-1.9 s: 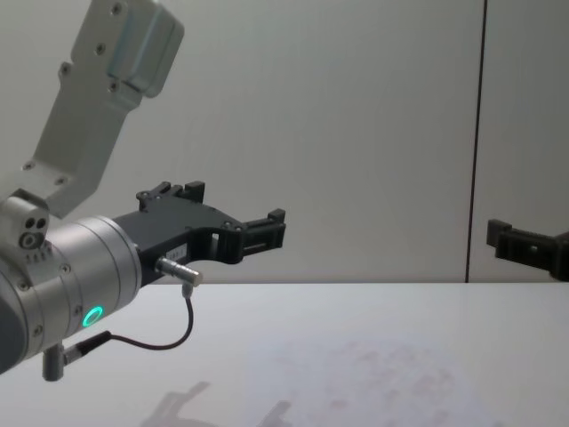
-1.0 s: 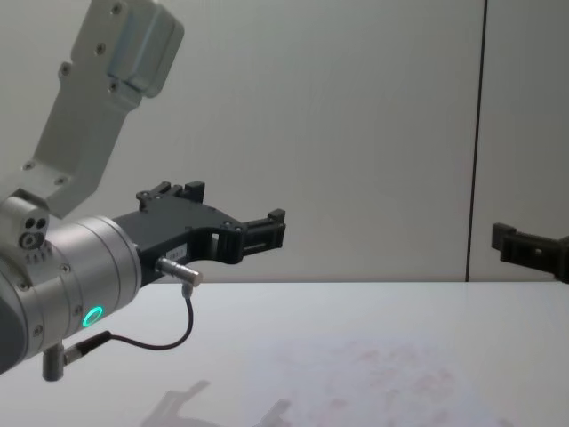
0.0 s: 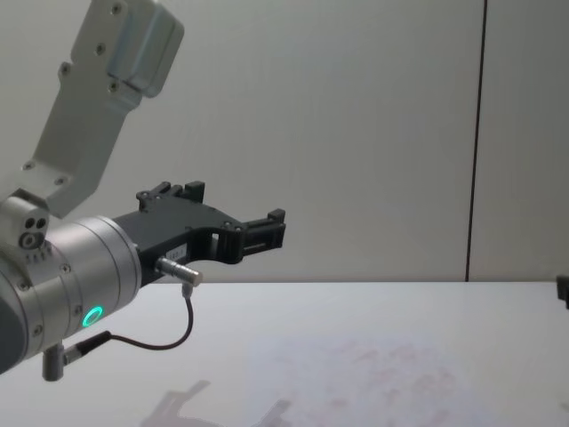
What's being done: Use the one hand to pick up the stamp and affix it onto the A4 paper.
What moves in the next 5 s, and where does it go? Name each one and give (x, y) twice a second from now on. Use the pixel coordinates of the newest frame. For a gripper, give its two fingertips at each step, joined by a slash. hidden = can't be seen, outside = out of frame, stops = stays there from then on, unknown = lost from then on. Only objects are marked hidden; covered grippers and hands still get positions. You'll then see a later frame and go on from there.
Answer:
wooden stamp: hidden hidden hidden hidden hidden hidden hidden hidden (508, 309) (457, 340) (430, 355)
right gripper: (563, 288)/(567, 260) (567, 317)/(567, 286) outside outside outside outside outside (564, 306)/(567, 299) (495, 292)/(510, 285) (425, 321)/(443, 312) (397, 336)/(415, 326)

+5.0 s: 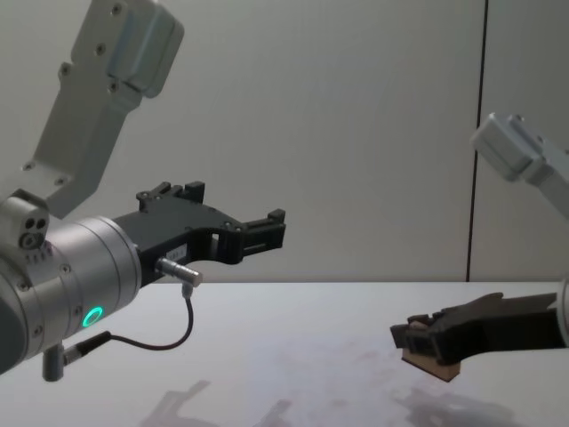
wooden stamp: (430, 355) (424, 364) (426, 383) (428, 394) (429, 393) (445, 364) (486, 337) (536, 338) hidden hidden hidden
right gripper: (397, 336)/(415, 326) (390, 347)/(407, 336) (392, 366)/(409, 355) (394, 378)/(410, 366) (395, 377)/(411, 366) (412, 348)/(429, 338) (454, 320)/(470, 311) (505, 321)/(521, 312) (548, 332)/(558, 323) outside outside

